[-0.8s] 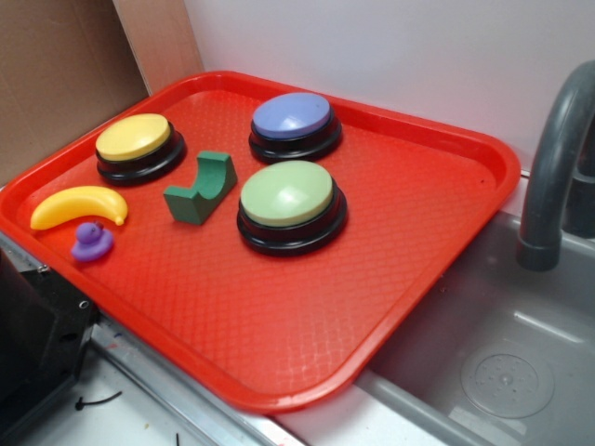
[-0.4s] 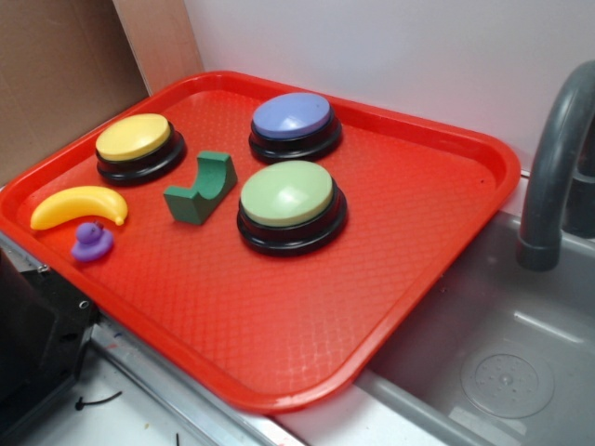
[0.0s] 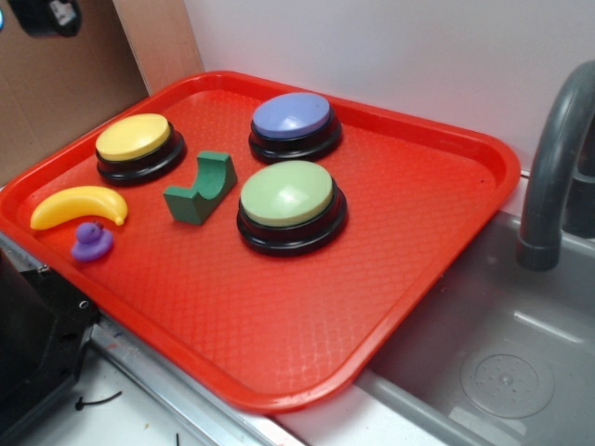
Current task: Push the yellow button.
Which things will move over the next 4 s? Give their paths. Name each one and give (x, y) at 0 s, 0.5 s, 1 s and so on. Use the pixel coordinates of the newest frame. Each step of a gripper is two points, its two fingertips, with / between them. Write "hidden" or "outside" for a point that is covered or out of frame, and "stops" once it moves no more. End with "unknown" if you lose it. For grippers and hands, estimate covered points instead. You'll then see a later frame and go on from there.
robot's right gripper: (5, 32)/(68, 33) (62, 86)/(126, 79) (107, 129)/(166, 128) (128, 137)/(183, 135) (102, 126)/(160, 128) (96, 107)/(154, 108) (87, 84)/(147, 85) (84, 66)/(146, 69) (77, 56)/(139, 58)

